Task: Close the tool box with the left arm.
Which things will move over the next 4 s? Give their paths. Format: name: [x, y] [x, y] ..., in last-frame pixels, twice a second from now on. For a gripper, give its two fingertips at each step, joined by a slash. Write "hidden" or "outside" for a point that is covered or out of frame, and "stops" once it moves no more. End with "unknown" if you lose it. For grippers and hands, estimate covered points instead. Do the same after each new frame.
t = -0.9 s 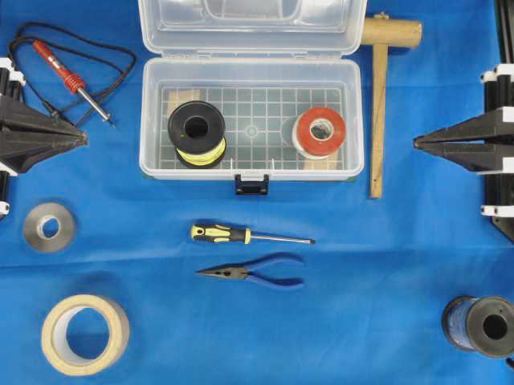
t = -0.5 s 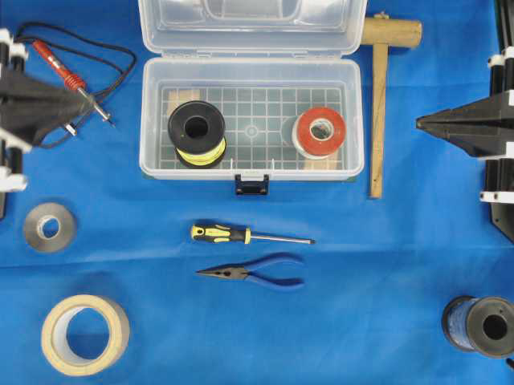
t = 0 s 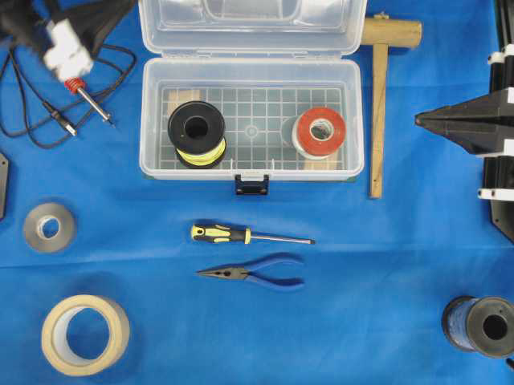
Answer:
clear plastic toolbox lid: [252, 22] [252, 22] [252, 22] [253, 21] [265, 31] [255, 106] stops
robot's left gripper: outside outside outside outside/[233, 0] [211, 37]/[223, 99] [184, 161]/[186, 223] [137, 120]/[125, 199] [59, 111]/[47, 184] [60, 142]/[47, 206]
robot's right gripper: [460, 102]/[460, 90] [453, 99]/[453, 88] [450, 101]/[450, 90] [449, 101]/[449, 90] [449, 101]/[449, 90] [452, 100]/[452, 89] [455, 98]/[455, 87] [462, 95]/[462, 83] [462, 96]/[462, 84]

